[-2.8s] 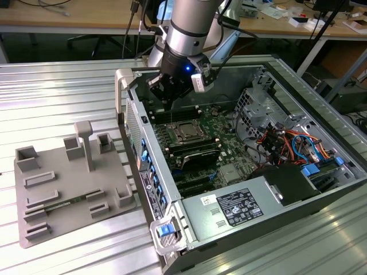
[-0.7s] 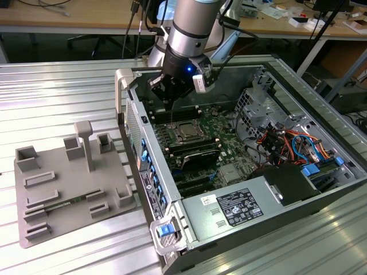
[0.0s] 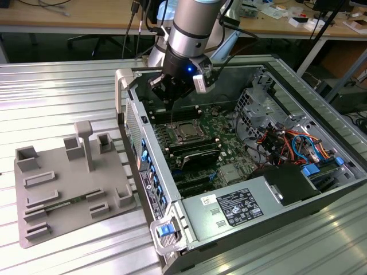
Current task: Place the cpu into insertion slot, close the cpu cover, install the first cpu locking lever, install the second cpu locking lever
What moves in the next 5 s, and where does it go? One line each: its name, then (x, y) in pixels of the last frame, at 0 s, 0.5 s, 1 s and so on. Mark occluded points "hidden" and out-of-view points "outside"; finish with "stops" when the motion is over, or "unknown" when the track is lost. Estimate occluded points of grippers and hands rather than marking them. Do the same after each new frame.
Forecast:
metal cpu locking lever: (172, 114) (172, 114) (173, 114) (173, 114) (174, 114) (174, 114) (174, 114) (175, 114) (179, 115) (182, 116) (182, 116)

